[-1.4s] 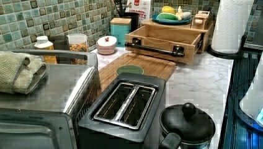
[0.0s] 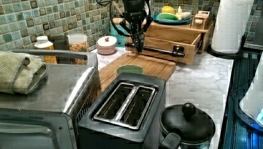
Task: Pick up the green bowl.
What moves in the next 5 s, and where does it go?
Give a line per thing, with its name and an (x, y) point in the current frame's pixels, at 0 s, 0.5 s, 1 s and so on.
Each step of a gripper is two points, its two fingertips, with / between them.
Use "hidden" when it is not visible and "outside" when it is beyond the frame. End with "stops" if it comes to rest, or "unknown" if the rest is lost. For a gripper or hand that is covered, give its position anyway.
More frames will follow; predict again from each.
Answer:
green bowl: (130, 75) (130, 75) (130, 75) (130, 75) (130, 75) (130, 75) (130, 75) (129, 75) (129, 75) (129, 74) (128, 53)
black robot gripper: (138, 53)/(141, 52) (133, 58)/(146, 57) (129, 62)/(147, 61) (126, 67)/(148, 65) (123, 69)/(146, 67) (128, 72)/(151, 72) (128, 77)/(150, 77) (132, 77)/(149, 77) (136, 76)/(147, 76) (141, 76)/(145, 76) (141, 56)/(144, 56)

